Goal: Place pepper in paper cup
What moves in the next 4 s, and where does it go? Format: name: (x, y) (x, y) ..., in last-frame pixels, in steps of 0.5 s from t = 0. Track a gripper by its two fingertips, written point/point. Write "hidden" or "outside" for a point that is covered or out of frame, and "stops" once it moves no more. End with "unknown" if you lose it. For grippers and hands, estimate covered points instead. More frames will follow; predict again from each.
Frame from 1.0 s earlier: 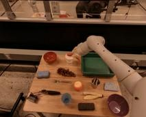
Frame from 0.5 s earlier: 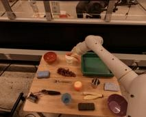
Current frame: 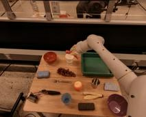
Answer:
red chili pepper: (72, 54) (69, 51) (67, 50) (64, 51) (65, 52) (66, 53) (66, 53) (67, 56) (69, 58)
robot's right gripper: (71, 52)/(71, 51) (69, 49)/(69, 48) (66, 48)/(66, 47) (64, 49)/(64, 48) (64, 50)/(64, 49) (65, 52)/(65, 49) (66, 55)/(66, 45) (66, 56)/(67, 44) (66, 55)/(67, 43)

